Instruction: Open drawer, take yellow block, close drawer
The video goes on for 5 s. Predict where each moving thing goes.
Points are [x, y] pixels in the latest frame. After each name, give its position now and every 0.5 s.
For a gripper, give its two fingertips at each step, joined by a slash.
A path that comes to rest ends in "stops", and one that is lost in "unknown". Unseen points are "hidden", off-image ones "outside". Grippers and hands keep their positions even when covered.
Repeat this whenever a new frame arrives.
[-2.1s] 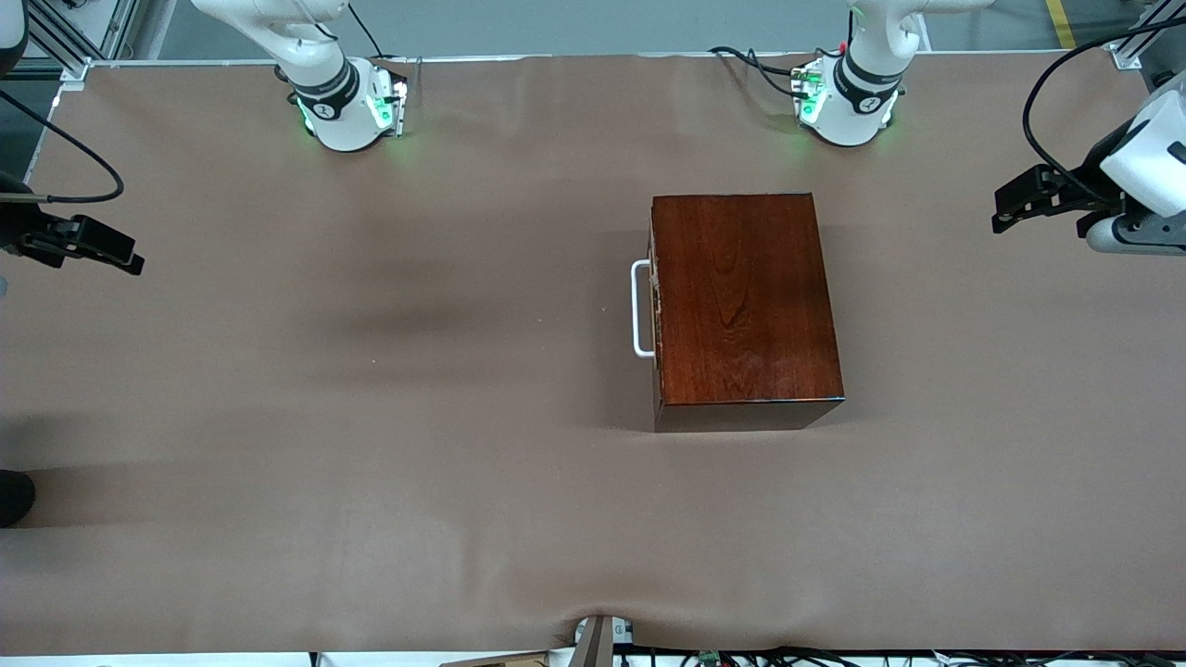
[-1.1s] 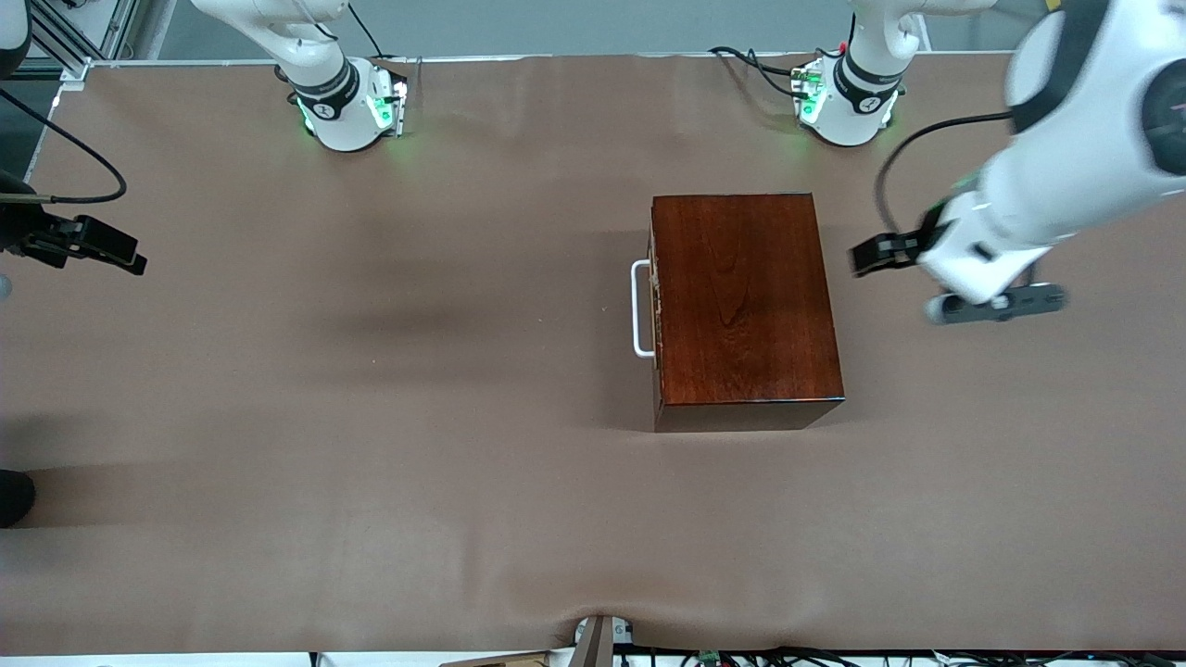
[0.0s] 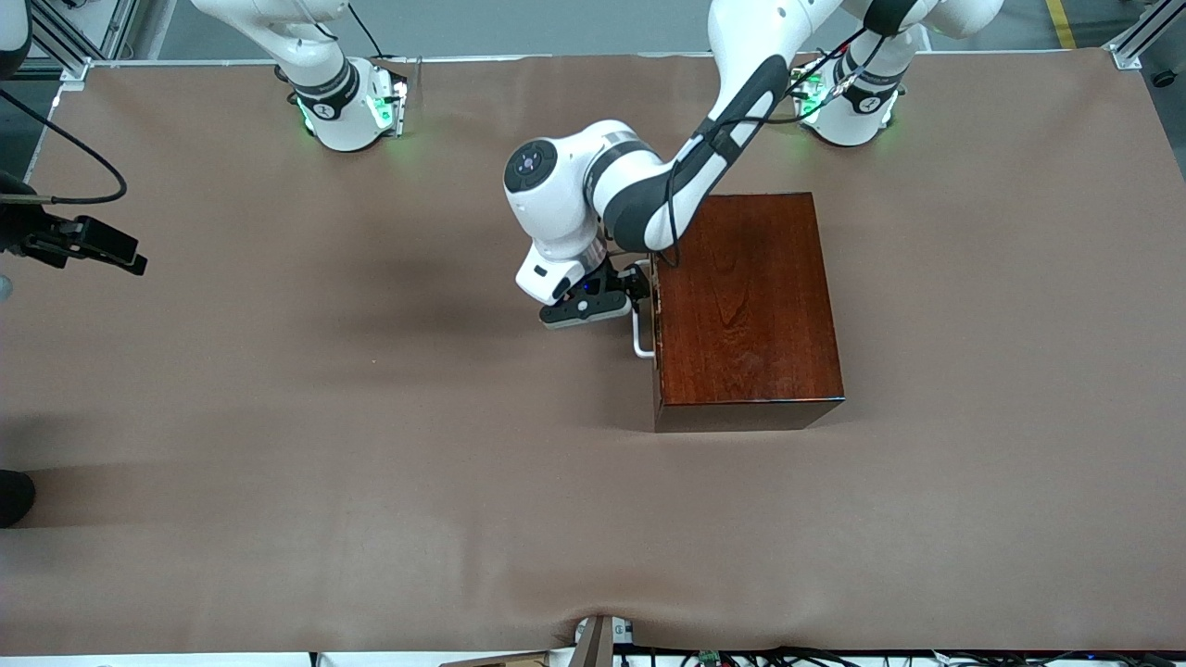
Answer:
wooden drawer with white handle: [730, 308] [715, 309] [700, 311] [677, 311] [650, 311] [625, 311] stops
yellow block: hidden hidden [662, 352] [643, 352] [614, 352] [587, 352] stops
robot's left gripper: [582, 319]/[633, 309] [591, 320]/[641, 310] [549, 320]/[600, 311] [504, 317]/[557, 312] [471, 308]/[526, 307] [563, 335]/[625, 316] [815, 402]/[877, 376] [942, 348]/[1009, 335] [969, 257]/[1043, 256] [980, 246]/[1058, 248] [981, 238]/[1058, 240]
robot's right gripper: [68, 261]/[141, 267] [69, 261]/[142, 268] [72, 269]/[144, 275] [70, 268]/[143, 274] [67, 263]/[140, 268] [79, 255]/[154, 258] [335, 224]/[396, 252] [516, 261]/[545, 309] [578, 307]/[577, 361] [581, 322]/[572, 373] [591, 330]/[586, 364]

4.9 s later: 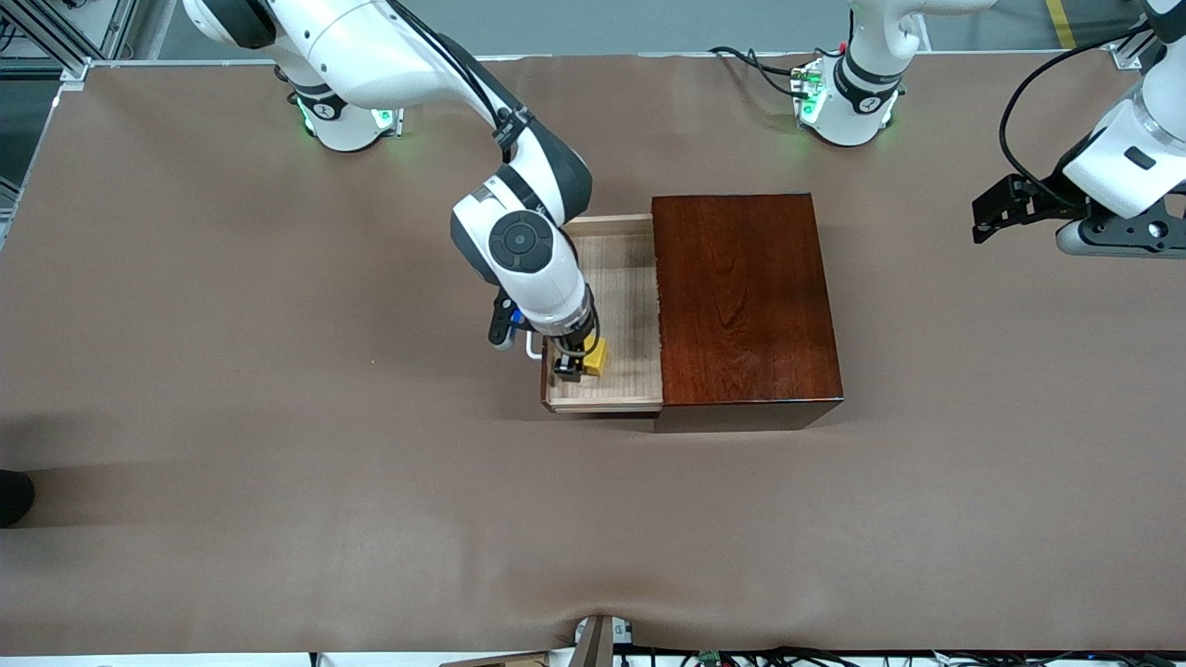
wooden drawer with white handle: [625, 311] [625, 311] [625, 311] [625, 311] [625, 311] [625, 311] [631, 312] [665, 312] [708, 310] [727, 308] [726, 308]
yellow block: [587, 354] [594, 338] [534, 304] [345, 364] [326, 393] [331, 403] [337, 406] stops
robot's left gripper: [979, 238]/[1055, 241] [983, 237]/[1059, 240] [967, 257]/[1038, 253] [772, 315]/[830, 290] [559, 327]/[600, 291] [516, 319]/[530, 271] [531, 328]/[536, 281] [567, 333]/[568, 285] [646, 349]/[642, 299] [629, 337]/[628, 287] [666, 329]/[669, 272]
robot's right gripper: [588, 326]/[580, 370] [599, 323]/[598, 353] [531, 285]/[545, 316] [327, 359]/[354, 379] [303, 397]/[331, 403] [316, 404]/[344, 404] [323, 403]/[350, 402] [328, 405]/[355, 406] [331, 406]/[358, 408] [316, 413]/[357, 416] [212, 404]/[266, 406]

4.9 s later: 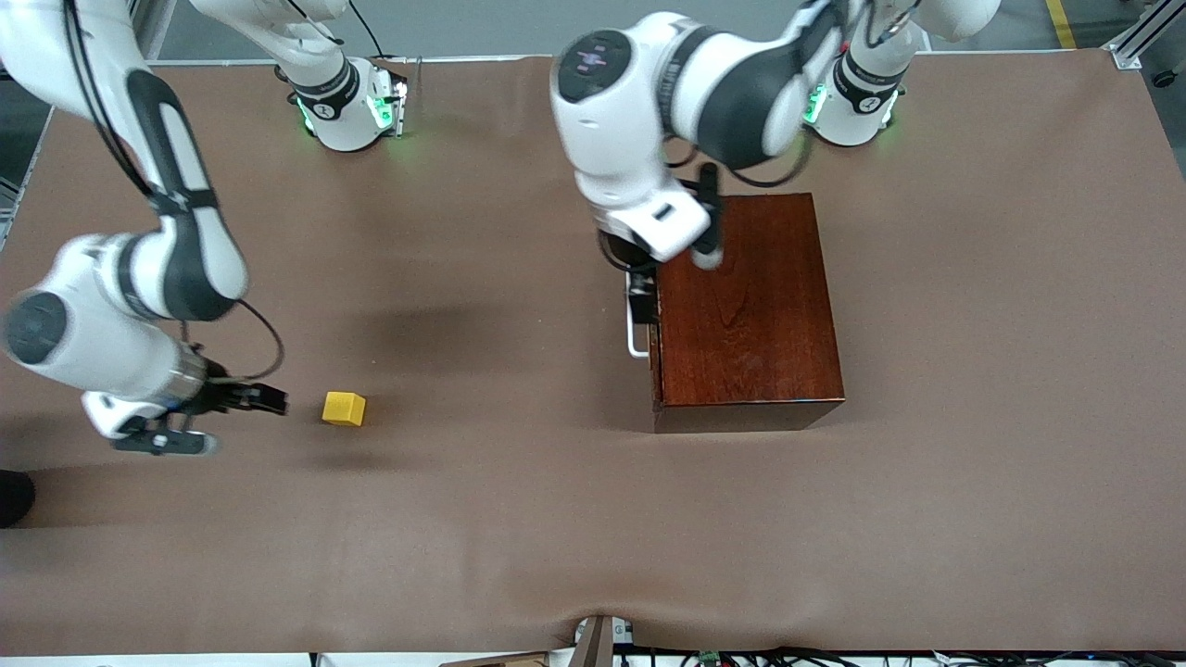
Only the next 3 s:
robot's left gripper: [646, 320]/[649, 265] [850, 408]/[857, 342] [1004, 398]/[1027, 337] [1075, 321]/[1125, 282] [1010, 260]/[1084, 254] [971, 233]/[1050, 240] [978, 234]/[1058, 240]
robot's right gripper: [231, 408]/[284, 410] [88, 346]/[150, 344] [51, 256]/[124, 254] [66, 241]/[142, 238] stops

